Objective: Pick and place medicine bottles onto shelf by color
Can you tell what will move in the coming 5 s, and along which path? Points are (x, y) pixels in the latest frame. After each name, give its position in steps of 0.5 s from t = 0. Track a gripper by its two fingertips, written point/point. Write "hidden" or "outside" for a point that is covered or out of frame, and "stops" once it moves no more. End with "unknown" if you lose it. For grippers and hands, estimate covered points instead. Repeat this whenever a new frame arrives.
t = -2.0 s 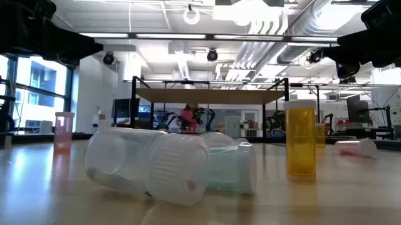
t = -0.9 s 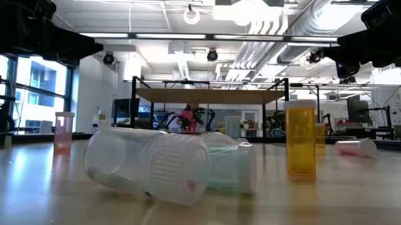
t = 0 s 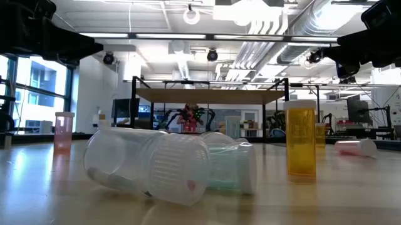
robot's left gripper: (103, 47)/(96, 43) (103, 47)/(96, 43) (103, 47)/(96, 43) (103, 47)/(96, 43) (103, 47)/(96, 43) (103, 46)/(96, 40) (102, 47)/(90, 37) (99, 52)/(84, 41) (101, 49)/(89, 38) (90, 84)/(77, 76) (78, 107)/(63, 103)

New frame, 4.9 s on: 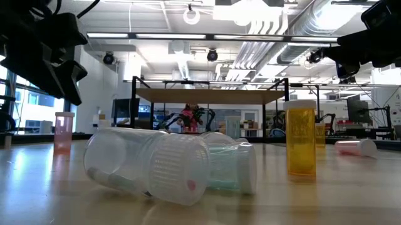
pink pill bottle: (63, 133) (63, 133) (64, 132) (74, 125) (145, 53) (167, 36) (169, 67) (166, 85) (162, 86) (166, 86) (168, 86)
robot's left gripper: (80, 105)/(65, 99) (77, 118)/(63, 117) (80, 125)/(69, 126) (85, 120)/(80, 120) (149, 49)/(148, 47) (163, 31)/(166, 31) (164, 64)/(168, 63) (161, 83)/(165, 83) (158, 84)/(162, 84) (164, 83)/(168, 83) (165, 87)/(169, 87)

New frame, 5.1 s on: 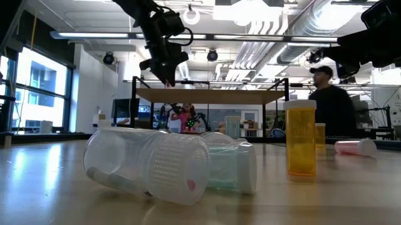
robot's left gripper: (165, 88)/(169, 87) (163, 87)/(171, 86) (165, 72)/(173, 71) (167, 43)/(173, 39) (171, 24)/(173, 16) (176, 19)/(175, 9) (171, 20)/(166, 7) (172, 16)/(168, 3) (170, 21)/(166, 8) (168, 20)/(163, 5) (167, 18)/(162, 4)
robot's right gripper: (336, 44)/(323, 53) (336, 44)/(323, 53) (336, 44)/(323, 53) (336, 44)/(323, 53) (336, 44)/(323, 53) (337, 43)/(324, 53) (340, 8)/(326, 21) outside (322, 3)/(302, 24) (324, 28)/(295, 50) (307, 50)/(277, 70)

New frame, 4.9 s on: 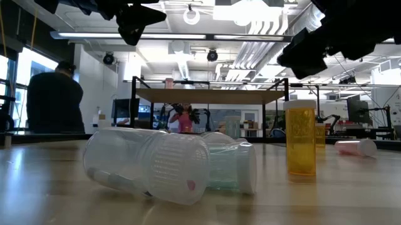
amber pill bottle: (301, 139) (301, 139) (301, 139) (301, 139) (301, 139) (300, 138) (300, 137) (255, 50) (242, 21) (245, 45) (249, 69)
robot's left gripper: (167, 18)/(162, 3) (167, 18)/(162, 4) (166, 21)/(161, 6) (166, 21)/(161, 7) (165, 23)/(160, 8) (165, 25)/(159, 11) (165, 25)/(159, 11) (165, 25)/(160, 10) (165, 26)/(160, 12) (165, 29)/(161, 16) (164, 31)/(161, 18)
robot's right gripper: (310, 42)/(280, 63) (316, 63)/(281, 82) (314, 96)/(279, 108) (307, 123)/(270, 127) (309, 106)/(277, 115) (307, 112)/(280, 119) (301, 115)/(285, 118) (259, 27)/(251, 34) (241, 12)/(244, 15) (250, 36)/(254, 38) (247, 71)/(251, 73)

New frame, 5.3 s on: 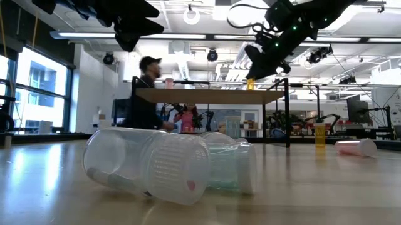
robot's left gripper: (164, 31)/(161, 18) (164, 31)/(161, 18) (164, 31)/(161, 18) (164, 33)/(160, 20) (162, 35)/(159, 23) (163, 37)/(159, 24) (184, 45)/(180, 33) (207, 71)/(208, 64) (230, 92)/(235, 87) (231, 101)/(237, 98) (232, 108)/(238, 105)
robot's right gripper: (247, 79)/(251, 81) (250, 83)/(254, 84) (249, 83)/(255, 84) (247, 67)/(254, 69) (256, 53)/(260, 56) (266, 48)/(268, 54) (260, 25)/(263, 32) (261, 17)/(265, 24) stops

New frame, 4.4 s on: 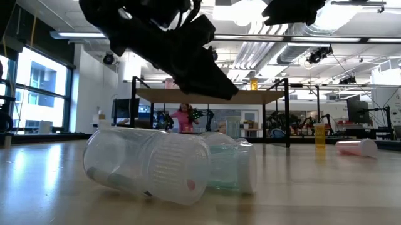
light blue pill bottle: (232, 133) (232, 133) (232, 133) (232, 133) (232, 133) (235, 107) (211, 46) (196, 38) (195, 63) (194, 81) (193, 83)
robot's left gripper: (230, 97)/(237, 93) (232, 106)/(239, 103) (230, 120)/(237, 118) (233, 120)/(239, 119) (234, 121)/(237, 120) (235, 101)/(238, 98) (209, 33)/(212, 29) (191, 24)/(196, 22) (190, 62)/(195, 61) (186, 79)/(191, 79) (185, 79)/(191, 79)

